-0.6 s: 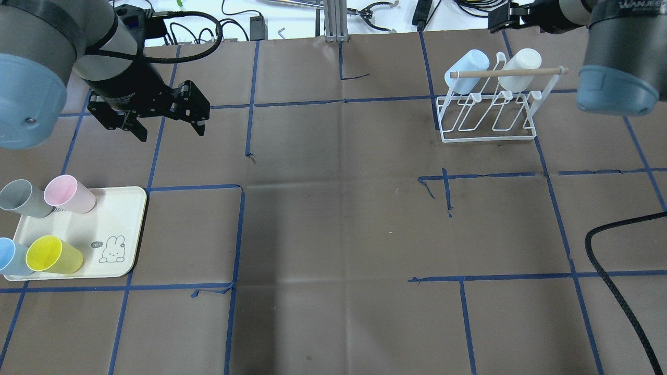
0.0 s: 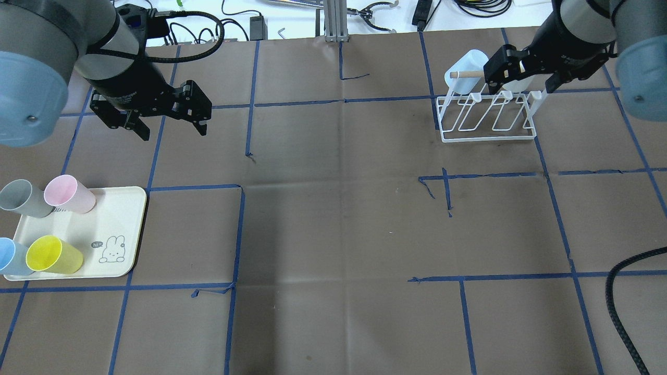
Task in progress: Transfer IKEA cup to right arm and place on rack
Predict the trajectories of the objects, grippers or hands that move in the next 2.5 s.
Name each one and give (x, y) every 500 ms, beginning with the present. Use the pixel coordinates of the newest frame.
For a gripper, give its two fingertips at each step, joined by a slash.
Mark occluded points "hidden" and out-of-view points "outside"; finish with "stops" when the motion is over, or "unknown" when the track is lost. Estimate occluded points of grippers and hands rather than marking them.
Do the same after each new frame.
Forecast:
robot's right gripper: (492, 91)/(544, 90) (474, 116)/(528, 115) (457, 121)/(512, 116) stops

